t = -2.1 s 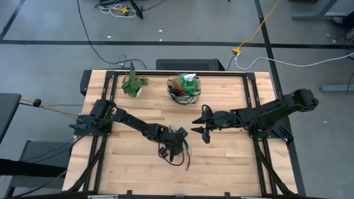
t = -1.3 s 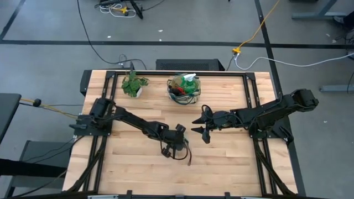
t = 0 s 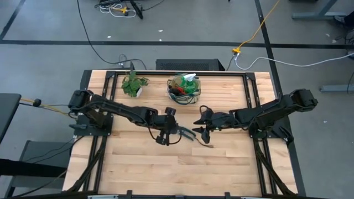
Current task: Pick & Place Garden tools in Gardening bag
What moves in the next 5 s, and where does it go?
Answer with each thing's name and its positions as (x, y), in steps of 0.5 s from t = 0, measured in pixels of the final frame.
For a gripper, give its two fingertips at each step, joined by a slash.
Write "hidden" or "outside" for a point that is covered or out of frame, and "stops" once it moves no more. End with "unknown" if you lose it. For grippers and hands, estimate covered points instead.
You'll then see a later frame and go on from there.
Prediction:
green pruning shears: (183, 132) (183, 132) (184, 132) (184, 132) (184, 132) (184, 132) (186, 122) (190, 105) (193, 101) (191, 110) (188, 117)
robot's left gripper: (176, 127)/(176, 129) (174, 128)/(173, 129) (172, 129)/(172, 130) (172, 129)/(171, 130) (172, 129)/(171, 130) (172, 129)/(171, 130) (173, 129)/(172, 130) (179, 128)/(178, 129) (185, 118)/(185, 119) (179, 112)/(179, 114) (178, 109)/(177, 118)
robot's right gripper: (192, 130)/(194, 124) (188, 129)/(190, 125) (188, 131)/(189, 127) (189, 133)/(191, 128) (189, 133)/(191, 128) (189, 132)/(189, 131) (191, 123)/(192, 122) (198, 107)/(199, 106) (201, 100)/(202, 99) (195, 109)/(195, 108) (188, 113)/(188, 112)

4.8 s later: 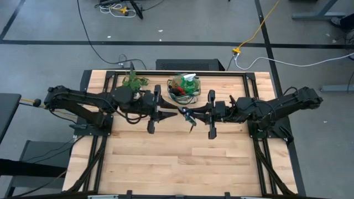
green pruning shears: (188, 116) (188, 119) (184, 120) (185, 121) (184, 122) (183, 123) (181, 123) (176, 116) (175, 106) (177, 87) (180, 77)
robot's left gripper: (178, 108)/(177, 113) (178, 108)/(176, 119) (178, 108)/(176, 118) (180, 107)/(178, 117) (184, 112)/(181, 123) (184, 114)/(181, 124) (185, 119)/(184, 124) (182, 115)/(181, 118) (178, 99)/(178, 102) (175, 78)/(176, 81) (179, 75)/(180, 77)
robot's right gripper: (189, 114)/(189, 112) (188, 115)/(188, 114) (184, 117)/(183, 116) (184, 119)/(184, 118) (182, 120)/(181, 119) (182, 120)/(181, 119) (180, 121)/(179, 119) (178, 120)/(178, 115) (177, 111)/(178, 105) (179, 119)/(179, 115) (181, 128)/(181, 124)

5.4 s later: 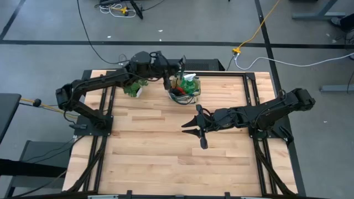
green pruning shears: (182, 71) (180, 66) (184, 69) (183, 62) (182, 63) (181, 69) (180, 74) (179, 77) (178, 80) (176, 83) (175, 83)
robot's left gripper: (180, 68)/(181, 70) (178, 63)/(178, 65) (183, 65)/(183, 66) (180, 55)/(181, 57) (180, 60)/(181, 62) (180, 67)/(181, 68) (179, 73)/(179, 74) (178, 74)/(178, 76) (179, 78)/(180, 79) (176, 80)/(177, 81) (175, 80)/(177, 84)

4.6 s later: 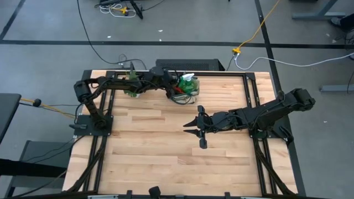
robot's left gripper: (176, 81)/(177, 82) (175, 80)/(177, 84) (175, 78)/(177, 82) (168, 78)/(170, 82) (162, 95)/(163, 99) (150, 109)/(151, 114) (145, 114)/(145, 118) (144, 118)/(144, 122) (144, 118)/(144, 122) (141, 114)/(141, 118) (139, 109)/(139, 113)
robot's right gripper: (184, 131)/(184, 127) (184, 131)/(184, 127) (184, 131)/(184, 127) (184, 126)/(184, 122) (183, 115)/(184, 111) (200, 108)/(201, 104) (211, 107)/(212, 104) (212, 108)/(212, 105) (211, 108)/(212, 105) (214, 106)/(215, 104) (220, 105)/(220, 102)

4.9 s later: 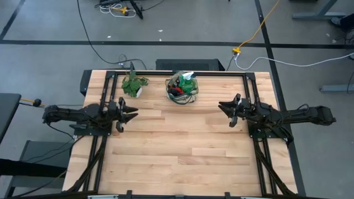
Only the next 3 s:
robot's right gripper: (218, 105)/(218, 103) (226, 103)/(226, 100) stops

